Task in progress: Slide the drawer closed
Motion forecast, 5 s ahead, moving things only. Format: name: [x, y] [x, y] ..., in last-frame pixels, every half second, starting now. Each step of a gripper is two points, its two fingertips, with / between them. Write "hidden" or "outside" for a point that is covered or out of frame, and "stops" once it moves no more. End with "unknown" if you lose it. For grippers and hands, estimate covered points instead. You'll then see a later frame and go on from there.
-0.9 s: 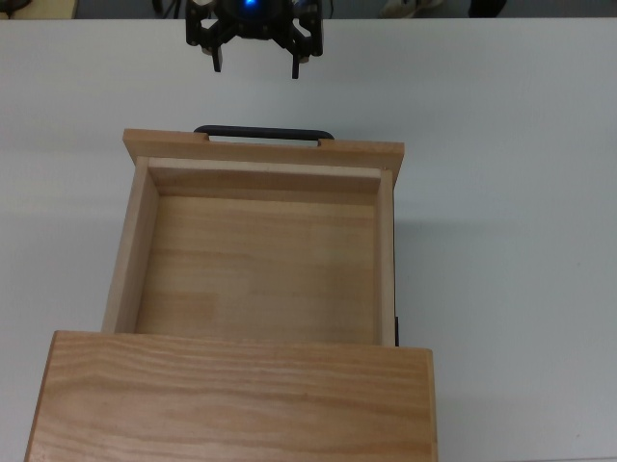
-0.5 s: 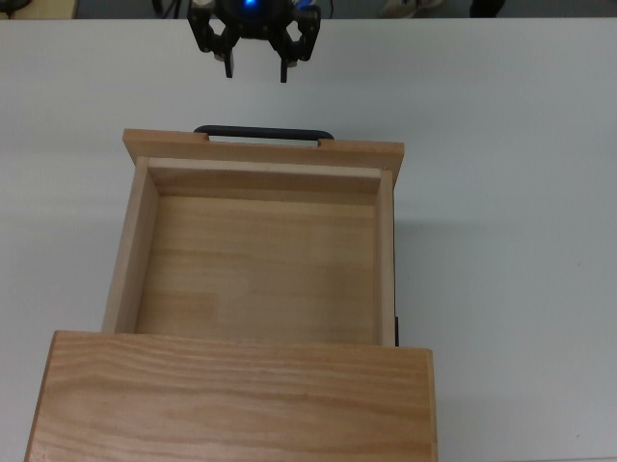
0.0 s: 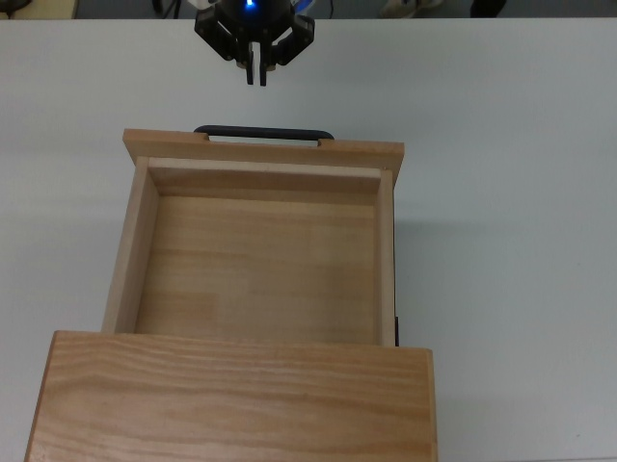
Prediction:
wooden drawer with black handle: [259, 250] [259, 250] [256, 287] [250, 345] [245, 395] [241, 430] [239, 452] stops
gripper: [252, 81]/[265, 82] [261, 134]/[262, 134] [263, 189]/[263, 189] [263, 255]/[264, 255] [259, 320]/[259, 320] [252, 365]/[253, 365] [244, 363]/[244, 363] [233, 271]/[234, 271] [259, 143]/[260, 143] [235, 105]/[272, 107] [216, 81]/[286, 85]

